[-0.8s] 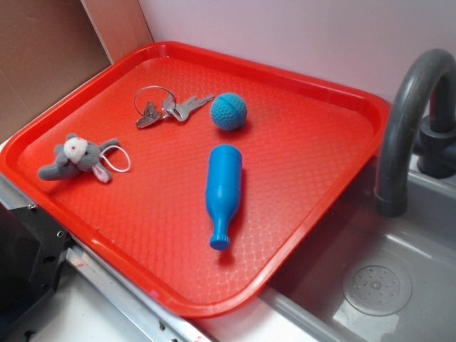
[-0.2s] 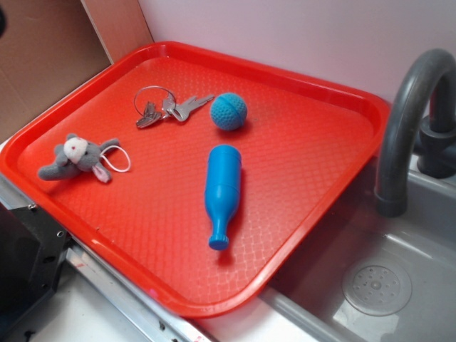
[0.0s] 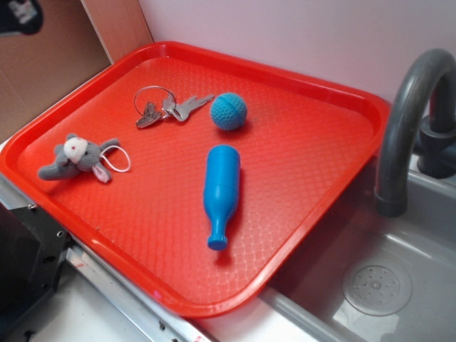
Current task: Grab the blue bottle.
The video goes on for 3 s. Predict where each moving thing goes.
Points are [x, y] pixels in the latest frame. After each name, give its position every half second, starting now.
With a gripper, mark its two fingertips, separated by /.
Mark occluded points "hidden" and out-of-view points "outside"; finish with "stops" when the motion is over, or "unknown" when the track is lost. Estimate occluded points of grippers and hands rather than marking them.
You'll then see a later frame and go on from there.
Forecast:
blue plastic bottle: [221, 192] [221, 192] [221, 192] [221, 192] [227, 197] [201, 192] [115, 97]
robot's right gripper: outside/[30, 30] [69, 81]/[136, 72] [151, 119]/[215, 109] [187, 164]/[248, 160] [219, 191]/[271, 190] [207, 191]/[253, 191] [120, 82]/[163, 87]

